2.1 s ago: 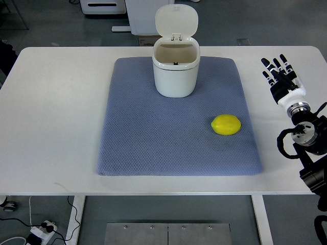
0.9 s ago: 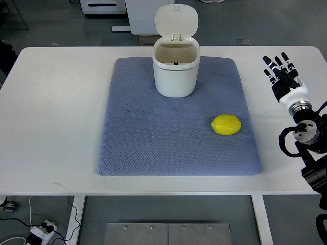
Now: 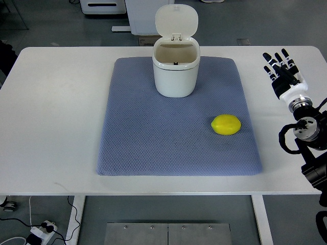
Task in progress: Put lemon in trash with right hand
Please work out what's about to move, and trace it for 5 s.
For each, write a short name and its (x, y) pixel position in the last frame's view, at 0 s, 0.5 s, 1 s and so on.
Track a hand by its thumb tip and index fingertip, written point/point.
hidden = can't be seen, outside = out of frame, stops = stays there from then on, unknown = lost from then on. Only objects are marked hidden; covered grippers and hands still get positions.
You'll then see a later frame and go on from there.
black and white robot hand: (264, 54)/(283, 50) (266, 51)/(285, 44) (260, 55)/(277, 37) (254, 60)/(270, 30) (243, 75)/(248, 36) (235, 92)/(226, 49) (230, 111)/(210, 69) (231, 121)/(205, 82) (236, 127)/(204, 93) (231, 134)/(195, 104) (235, 135)/(200, 105)

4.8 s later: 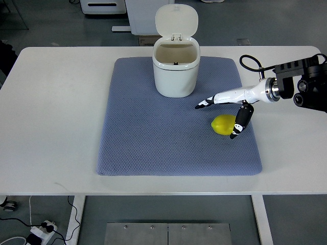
yellow lemon: (226, 125) (226, 125) (226, 125) (226, 125) (226, 125) (226, 125) (225, 125) (225, 126) (225, 126) (226, 105) (225, 80)
black and white robot hand: (231, 137)/(196, 108) (242, 131)/(210, 100) (252, 112)/(225, 76) (254, 125)/(226, 89) (243, 126)/(221, 96) (231, 135)/(209, 106) (229, 136)/(210, 111) (227, 136)/(211, 116) (224, 136)/(212, 121) (225, 116)/(213, 100) (223, 90)/(211, 74)

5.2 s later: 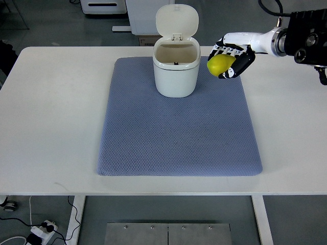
yellow lemon: (222, 66) (201, 41) (185, 36) (179, 37) (177, 38) (176, 39) hidden hidden hidden hidden hidden
black and white robot hand: (220, 77)/(208, 60) (197, 53)/(188, 33) (181, 48)/(172, 28) (175, 49)/(167, 29) (173, 49)/(166, 30) (171, 50)/(165, 30) (172, 51)/(165, 27) (173, 52)/(165, 25) (181, 49)/(172, 24) (197, 39)/(189, 26) (217, 31)/(213, 22)

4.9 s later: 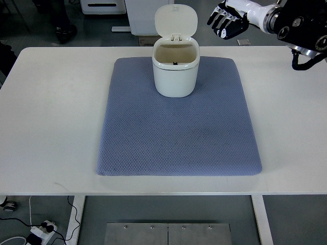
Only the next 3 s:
black and white robot hand: (215, 31)/(208, 24) (225, 32)/(230, 17) (235, 34)/(253, 9) (241, 31)/(261, 11) (242, 27)/(256, 21) (235, 38)/(243, 40) (240, 52)/(255, 47)

